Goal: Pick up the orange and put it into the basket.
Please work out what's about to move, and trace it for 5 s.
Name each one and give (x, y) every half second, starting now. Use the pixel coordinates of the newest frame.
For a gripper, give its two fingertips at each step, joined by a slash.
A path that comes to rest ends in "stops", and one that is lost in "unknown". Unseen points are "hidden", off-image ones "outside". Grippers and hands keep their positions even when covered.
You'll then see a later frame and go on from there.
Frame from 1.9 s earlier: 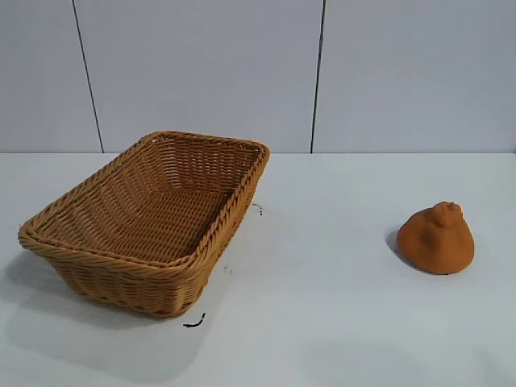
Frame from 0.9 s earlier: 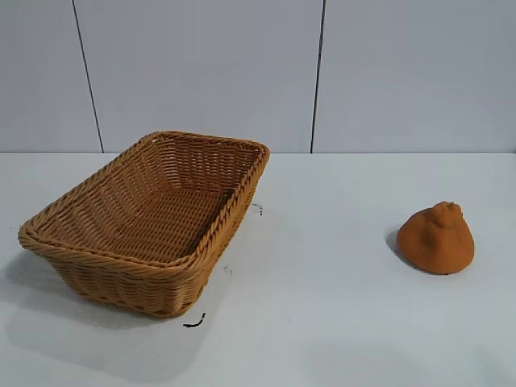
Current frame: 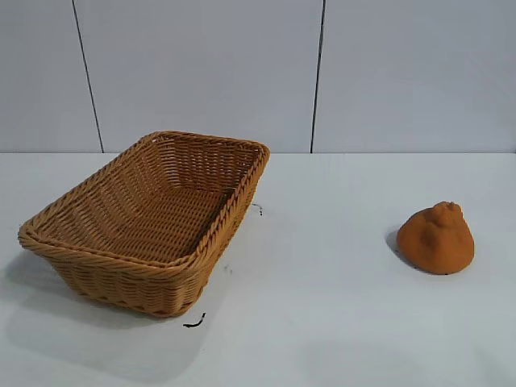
left gripper: outside outside outside outside (44, 125)/(0, 226) (108, 159)/(22, 262) (122, 208)/(34, 302) (116, 237)/(31, 325) (134, 223)/(57, 301) (131, 229)/(49, 300) (114, 249)/(50, 302)

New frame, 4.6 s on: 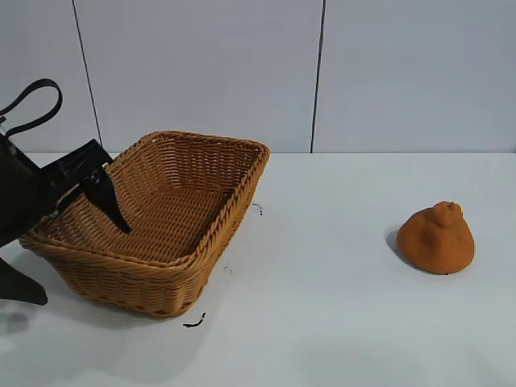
brown wicker basket: (146, 223) (146, 223) (150, 223) (167, 227) (185, 232) (157, 261) (166, 236) (169, 244) (165, 242) (169, 246) (172, 250)
left gripper: (130, 231)/(46, 302) (112, 252)/(51, 302) (103, 261)/(57, 313) (89, 246)/(53, 278) (75, 231)/(48, 243) (34, 230)/(12, 235) (52, 206)/(29, 212) (63, 216)/(39, 223) (69, 217)/(30, 225) (88, 219)/(25, 230) (105, 219)/(20, 233)

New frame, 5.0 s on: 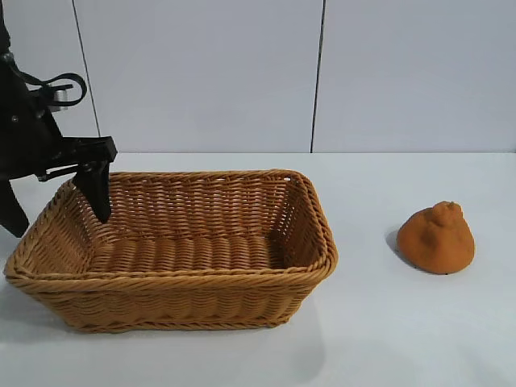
left gripper: (105, 222)/(20, 235) (76, 179)/(12, 194) (21, 130)/(2, 145) outside outside outside outside outside outside outside outside

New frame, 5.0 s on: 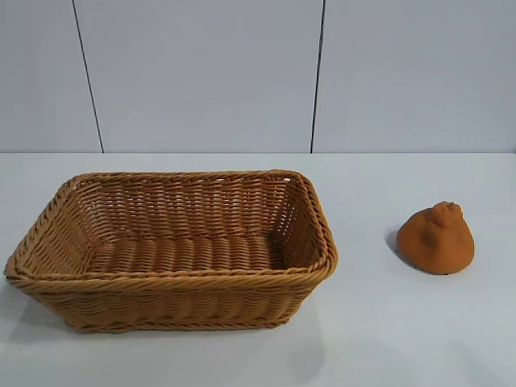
knobbed orange: (436, 239) (436, 239) (436, 239) (436, 239) (436, 239) (436, 239) (436, 239) (436, 237) (437, 230) (457, 174) (407, 115)
right gripper: outside outside outside (510, 123)/(514, 133) (439, 170)/(510, 181) (416, 209)/(500, 218) (412, 234)/(489, 242) (426, 239)/(472, 243) (435, 232)/(458, 231) (455, 178)/(470, 175) (405, 121)/(422, 117)

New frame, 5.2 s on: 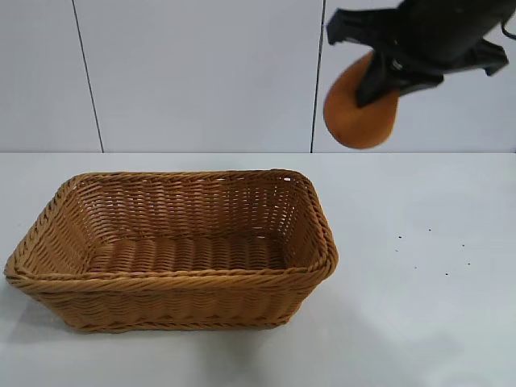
knobbed orange: (362, 100) (307, 134) (251, 169) (222, 211) (226, 229) (229, 245) (231, 255) stops
right gripper: (360, 106)/(377, 102) (305, 140)/(321, 135) (250, 174)/(264, 167) (219, 217)/(232, 208) (204, 205)/(239, 197) (188, 190)/(246, 183) (209, 162)/(280, 157) (291, 119)/(365, 116) (420, 98)/(505, 102) outside outside

